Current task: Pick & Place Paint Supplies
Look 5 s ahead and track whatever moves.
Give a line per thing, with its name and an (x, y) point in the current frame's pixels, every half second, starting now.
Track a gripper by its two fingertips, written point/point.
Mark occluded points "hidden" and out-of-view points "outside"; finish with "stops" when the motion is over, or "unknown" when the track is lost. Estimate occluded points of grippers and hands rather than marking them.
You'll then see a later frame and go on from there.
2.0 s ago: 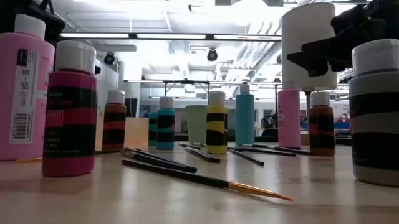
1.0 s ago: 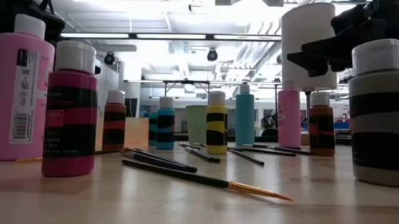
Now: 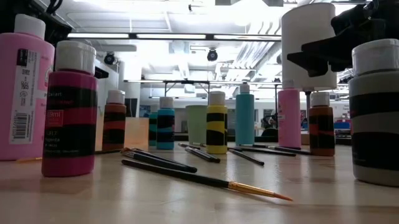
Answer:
robot's left gripper: (108, 79)/(101, 79) (109, 72)/(101, 72) (108, 43)/(100, 30) (112, 50)/(107, 37) (121, 74)/(121, 66) (116, 86)/(124, 83) (106, 100)/(117, 102) (109, 100)/(121, 101) (109, 107)/(120, 109) (111, 110)/(123, 112) (111, 110)/(117, 110)

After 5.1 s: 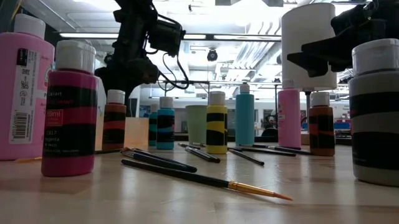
small dark paint bottle with white cap: hidden hidden hidden (109, 98) (99, 102) (97, 111) (97, 119) (97, 121) stops
robot's left gripper: (112, 110)/(117, 110) (119, 91)/(124, 90) (117, 71)/(122, 72) (107, 89)/(114, 89) (93, 108)/(100, 108) (93, 108)/(101, 109) (95, 113)/(102, 114) (91, 114)/(100, 115) (89, 113)/(104, 115) (121, 94)/(134, 91) (148, 88)/(160, 83)

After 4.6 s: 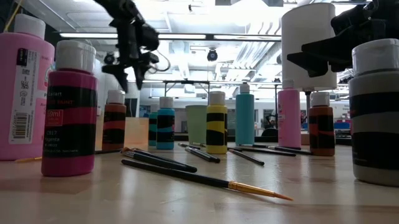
small teal paint bottle with black label: (155, 126) (155, 126) (155, 126) (155, 126) (153, 116) (152, 107) (151, 98) (129, 86) (100, 101) hidden hidden
robot's left gripper: (127, 92)/(139, 89) (151, 91)/(163, 86) (147, 108)/(164, 105) (150, 110)/(163, 107) (150, 114)/(161, 112) (150, 113)/(156, 112) (147, 84)/(153, 83) (123, 76)/(129, 76) (89, 96)/(96, 97) (84, 106)/(92, 107) (87, 107)/(95, 107)

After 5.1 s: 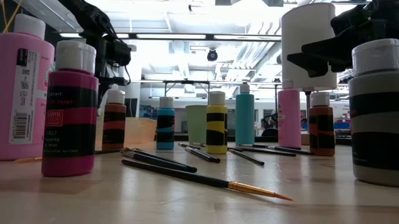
robot's left gripper: (87, 107)/(95, 107) (80, 113)/(89, 114) (82, 114)/(91, 114) (77, 113)/(94, 114) (84, 102)/(101, 102) (106, 91)/(119, 84) (73, 57)/(76, 45) (30, 36)/(2, 11) (40, 31)/outside (52, 39)/(8, 15) (53, 49)/(8, 27)

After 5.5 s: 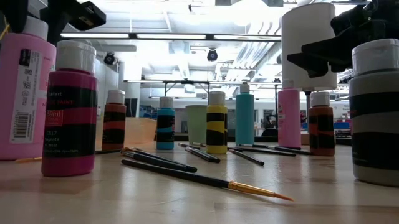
large pink paint bottle: (24, 91) (24, 83) (41, 57) (86, 62) (113, 85) (114, 106) (112, 113) (111, 114) stops
robot's left gripper: (47, 46)/(19, 32) (42, 43)/(20, 31) (58, 13)/(42, 1) (104, 32)/(101, 26) (118, 61)/(122, 59) (119, 89)/(124, 89) (112, 97)/(118, 97) (109, 96)/(117, 97) (106, 95)/(117, 96) (108, 82)/(119, 81) (117, 56)/(123, 50)

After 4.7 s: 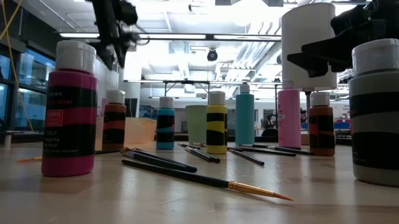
small brown paint bottle with black label: (115, 122) (115, 122) (115, 122) (115, 122) (115, 122) (115, 122) (109, 110) (114, 85) (101, 93) (94, 106) hidden
robot's left gripper: (111, 70)/(121, 67) (122, 56)/(126, 49) (116, 82)/(114, 75) (121, 93)/(112, 80) (122, 111)/(113, 105) (121, 109)/(117, 107) (114, 98)/(116, 96) (115, 74)/(120, 74) (99, 86)/(105, 88) (87, 103)/(94, 105) (84, 107)/(92, 108)

